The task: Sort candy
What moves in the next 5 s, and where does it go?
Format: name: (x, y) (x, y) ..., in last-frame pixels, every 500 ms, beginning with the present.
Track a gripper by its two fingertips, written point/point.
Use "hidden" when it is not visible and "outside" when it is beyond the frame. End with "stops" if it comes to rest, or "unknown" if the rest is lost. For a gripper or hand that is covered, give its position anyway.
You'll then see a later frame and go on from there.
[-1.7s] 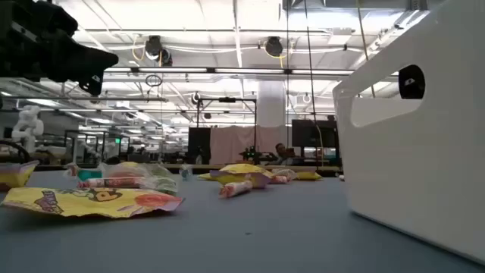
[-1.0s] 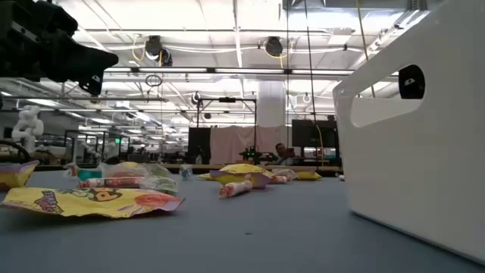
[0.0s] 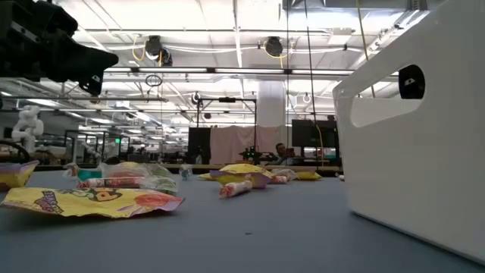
robot's left gripper: (115, 61)/(115, 61) (115, 61)/(115, 61) (115, 61)/(115, 61) (115, 61)/(115, 61) (115, 61)/(115, 61) (115, 61)/(115, 61) (115, 61)/(115, 61) (115, 61)/(115, 61) (117, 55)/(117, 55) (117, 10)/(117, 10) outside

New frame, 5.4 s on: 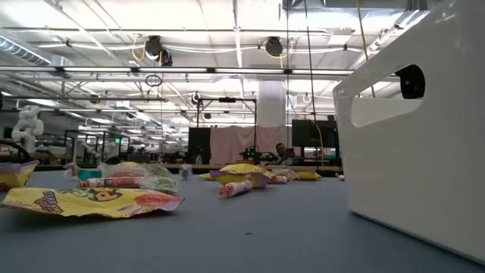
pink Smarties candy roll: hidden hidden hidden hidden hidden hidden hidden hidden hidden (169, 123) (199, 69)
robot's left gripper: outside (163, 3)/(163, 3) (165, 23)/(165, 22) (153, 92)/(158, 88) (143, 134)/(160, 131) (131, 164)/(152, 164) (128, 177)/(149, 179) (140, 176)/(143, 177) (150, 165)/(154, 166) (173, 118)/(176, 118) (200, 70)/(200, 67)
robot's right gripper: (384, 66)/(384, 66) (387, 5)/(387, 5) outside (330, 15)/(330, 15) (313, 33)/(313, 33) (309, 45)/(309, 45) (307, 50)/(307, 50) (308, 50)/(308, 50) (304, 59)/(304, 59) (273, 67)/(273, 67) (243, 70)/(246, 78)

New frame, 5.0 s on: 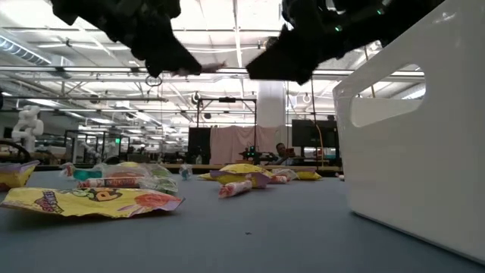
pink Smarties candy roll: (199, 69) (204, 61) (205, 70) (204, 74) (206, 77) (229, 70) (283, 18) hidden hidden hidden hidden
robot's left gripper: (200, 70)/(200, 67) (205, 61)/(204, 58) (202, 75)/(201, 73) (202, 74)/(201, 72) (199, 79)/(197, 73) (196, 81)/(192, 71) (194, 75)/(187, 64) (189, 64)/(177, 49) (191, 60)/(181, 45) stops
robot's right gripper: (243, 70)/(246, 78) (216, 53)/(220, 63) (201, 68)/(205, 74) (206, 76)/(208, 79) (207, 79)/(208, 81) (236, 74)/(236, 76) (302, 2)/(300, 5) outside outside stops

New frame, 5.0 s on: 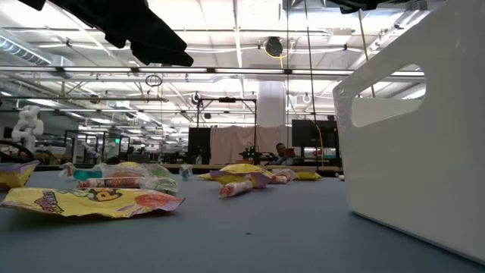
robot's left gripper: (191, 61)/(184, 47) (191, 61)/(184, 47) (191, 61)/(184, 47) (192, 61)/(184, 47) (191, 61)/(184, 46) (191, 61)/(184, 47) (191, 62)/(184, 47) (192, 61)/(186, 47) (193, 63)/(190, 51) (214, 79)/(215, 62) (236, 109)/(244, 98)
robot's right gripper: outside outside outside outside outside outside outside outside/(379, 3) (402, 45)/(397, 53) (373, 32)/(370, 39) (357, 41)/(355, 46)

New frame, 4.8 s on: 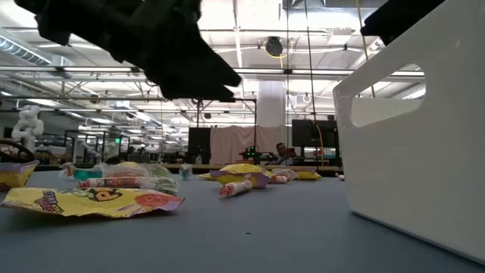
pink Smarties candy roll: (236, 188) (236, 188) (236, 187) (237, 187) (238, 187) (230, 187) (224, 187) (225, 187) (227, 188) (234, 135) (241, 83)
robot's left gripper: (233, 97)/(238, 83) (238, 133)/(249, 127) (238, 177)/(253, 180) (233, 178)/(241, 186) (230, 188)/(231, 192) (238, 153)/(238, 155) (220, 94)/(220, 93) (224, 179)/(226, 185) (220, 196)/(220, 198) (229, 153)/(229, 154) (239, 82)/(240, 81)
robot's right gripper: (362, 29)/(359, 36) (352, 46)/(349, 51) (350, 42)/(348, 47) (351, 42)/(348, 47) (351, 42)/(348, 47) (341, 31)/(338, 36) (318, 39)/(316, 44) (314, 39)/(312, 45) (314, 40)/(312, 45) (310, 42)/(308, 48) (283, 70)/(281, 81)

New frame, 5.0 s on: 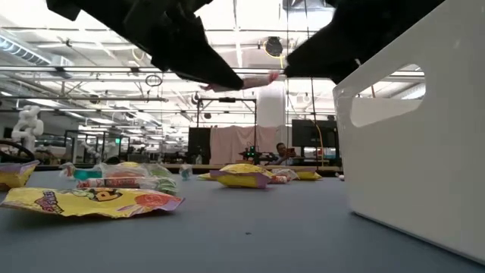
robot's left gripper: (239, 82)/(240, 81) (240, 80)/(240, 79) (239, 82)/(239, 81) (239, 76)/(239, 71) (199, 41)/(197, 29) (193, 36)/(190, 23) (180, 6)/outside (178, 4)/outside (179, 4)/outside stops
robot's right gripper: (283, 70)/(281, 81) (250, 86)/(253, 95) (248, 87)/(248, 89) (250, 85)/(250, 87) (302, 40)/(300, 44) outside outside outside outside outside outside

